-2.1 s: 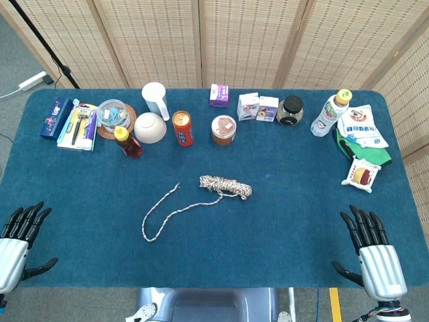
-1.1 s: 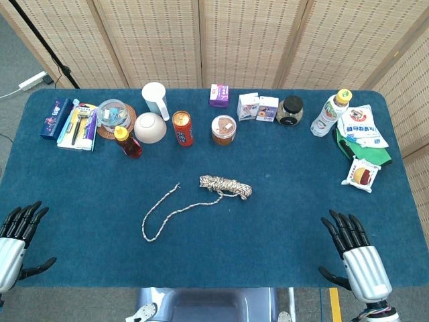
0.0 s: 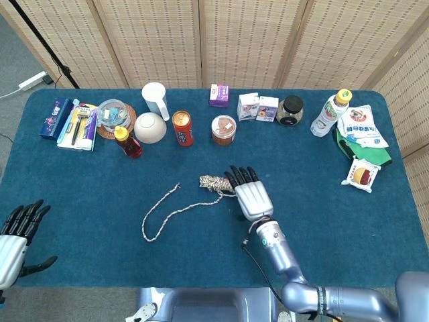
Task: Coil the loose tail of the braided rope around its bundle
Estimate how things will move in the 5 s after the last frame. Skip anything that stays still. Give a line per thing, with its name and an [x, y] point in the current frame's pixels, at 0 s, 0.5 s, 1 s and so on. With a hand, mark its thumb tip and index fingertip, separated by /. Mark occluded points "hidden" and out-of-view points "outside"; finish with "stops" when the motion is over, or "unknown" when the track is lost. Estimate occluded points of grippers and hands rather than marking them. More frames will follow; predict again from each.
left robot hand: [57, 257]/[50, 207] [55, 255]/[47, 204] [55, 254]/[47, 203] [64, 250]/[59, 204] [100, 238]/[112, 213] [122, 229]/[136, 213] [132, 227]/[144, 215] [139, 227]/[148, 219] [143, 225]/[151, 219] [146, 224]/[152, 219] [147, 224]/[153, 219]
right robot hand: [237, 211]/[225, 173] [238, 200]/[229, 170] [237, 196]/[230, 175] [237, 195]/[231, 177] [238, 195]/[232, 178] [239, 195]/[231, 178] [241, 194]/[234, 177] [243, 193]/[236, 176] stops

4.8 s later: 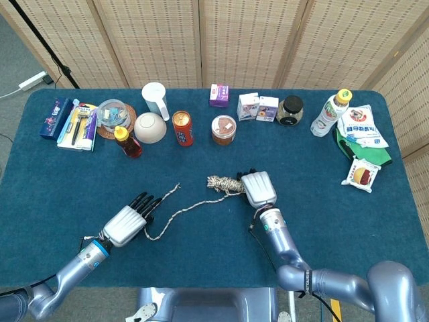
braided rope bundle with tail: [218, 191] [220, 190] [220, 190] [221, 189] [221, 188] [221, 188] [219, 187] [214, 184] [207, 188] [196, 197] [190, 206]
left robot hand: [147, 223]/[153, 218] [147, 224]/[152, 219] [147, 224]/[152, 219] [145, 225]/[149, 220] [143, 224]/[147, 219] [142, 221]/[146, 216] [141, 209]/[146, 202] [153, 194]/[157, 186] [169, 180]/[173, 171] [182, 160]/[187, 152] [189, 139]/[193, 131]
right robot hand: [245, 193]/[238, 175] [247, 192]/[240, 175] [247, 192]/[240, 175] [247, 192]/[241, 174] [248, 191]/[242, 174] [249, 191]/[242, 174] [245, 192]/[238, 174] [236, 191]/[229, 173] [226, 198]/[218, 180] [213, 210]/[204, 192] [208, 221]/[198, 202]

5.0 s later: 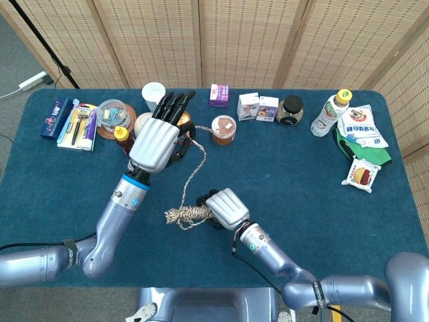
braided rope bundle with tail: [190, 206] [190, 212] [190, 206] [198, 191] [213, 170] [224, 155] [227, 152] [228, 154] [229, 156] [225, 163] [219, 174]
left robot hand: [189, 139]/[193, 131] [197, 134]/[202, 126] [193, 140]/[196, 132] [180, 148]/[183, 141] [170, 159]/[174, 152] [168, 172]/[172, 165] [170, 182]/[175, 175] [173, 190]/[177, 184] [175, 196]/[179, 190] [186, 193]/[191, 186] [200, 185]/[204, 178]
right robot hand: [208, 221]/[198, 202] [205, 227]/[196, 210] [206, 219]/[197, 201] [212, 203]/[205, 184] [225, 184]/[223, 164] [236, 170]/[238, 150] [241, 167]/[244, 148] [242, 167]/[245, 148] [243, 168]/[245, 149] [241, 174]/[240, 155] [233, 183]/[230, 165]

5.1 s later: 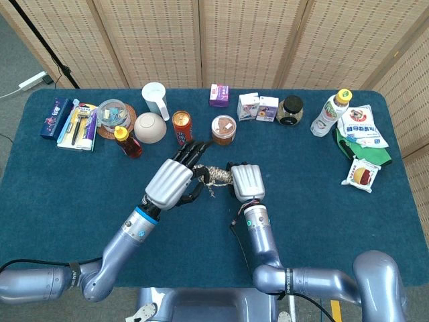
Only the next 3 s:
braided rope bundle with tail: [218, 176] [210, 190] [207, 192] [207, 191] [211, 187] [213, 184] [214, 182]
left robot hand: [202, 183]/[207, 176] [200, 166]/[204, 160] [199, 162]/[202, 155] [193, 159]/[195, 152] [191, 159]/[194, 146] [188, 158]/[197, 126] [186, 156]/[195, 123]
right robot hand: [231, 185]/[228, 167] [223, 199]/[219, 179] [222, 201]/[217, 182] [222, 201]/[217, 181] [224, 197]/[221, 177] [226, 194]/[223, 174] [227, 192]/[225, 172]

